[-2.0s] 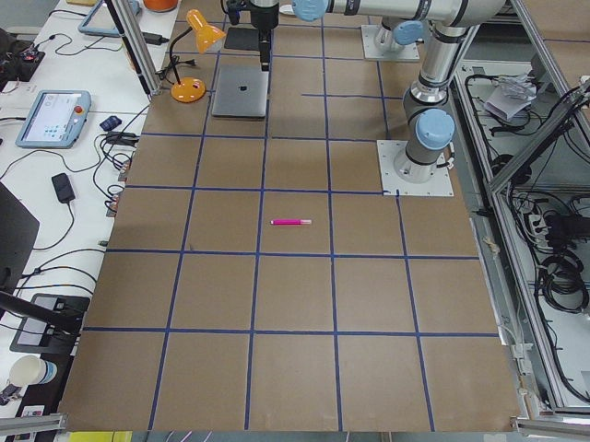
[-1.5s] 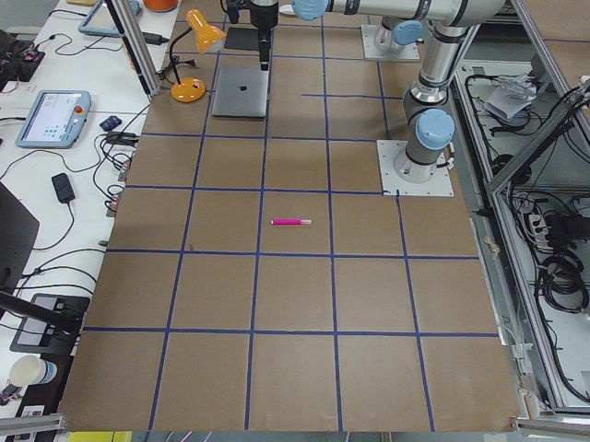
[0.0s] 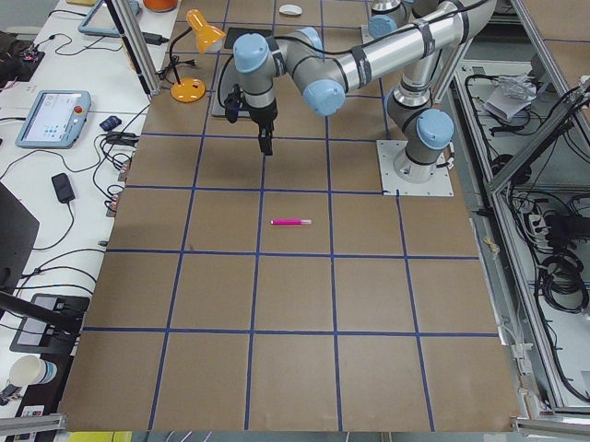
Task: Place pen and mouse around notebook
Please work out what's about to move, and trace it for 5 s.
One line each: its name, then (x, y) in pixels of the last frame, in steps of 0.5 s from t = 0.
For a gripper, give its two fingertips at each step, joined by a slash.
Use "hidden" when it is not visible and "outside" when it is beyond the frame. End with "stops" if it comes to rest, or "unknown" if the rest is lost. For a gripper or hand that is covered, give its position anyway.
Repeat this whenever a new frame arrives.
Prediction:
pink pen: (291, 222) (291, 222) (291, 222) (291, 222) (291, 221) (291, 215) (292, 183) (293, 152) (294, 126) (295, 100) (294, 92)
white computer mouse: (290, 10) (290, 10) (290, 10) (290, 10) (290, 9) (288, 8) (274, 4) (262, 4) (255, 17) (248, 30) (248, 35)
robot's left gripper: (270, 154)/(271, 131) (281, 214)/(282, 190) (289, 228)/(289, 205) (292, 230)/(289, 208) (291, 226)/(290, 216) (291, 223)/(291, 219) (292, 200)/(292, 196) (294, 151)/(291, 148) (303, 113)/(299, 111) (300, 100)/(296, 99) (298, 90)/(294, 89)
robot's right gripper: outside outside (290, 10)/(292, 1) (293, 17)/(295, 7) (292, 17)/(294, 9) (292, 14)/(293, 8) (278, 3)/outside (264, 14)/(265, 6) (254, 29)/(256, 23) (250, 39)/(252, 32) (250, 39)/(253, 29)

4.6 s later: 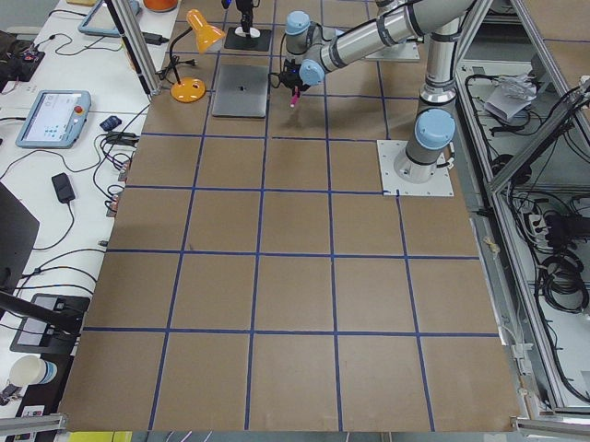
robot's left gripper: (299, 97)/(295, 96) (298, 90)/(294, 89) (298, 90)/(294, 90) (300, 93)/(296, 93) (302, 101)/(297, 101) (299, 94)/(281, 90) (289, 93)/(273, 82) (285, 95)/(278, 77) (289, 81)/(290, 63) stops
robot's right gripper: (250, 40)/(252, 33) (250, 38)/(253, 28) (255, 17)/(259, 6) outside outside stops

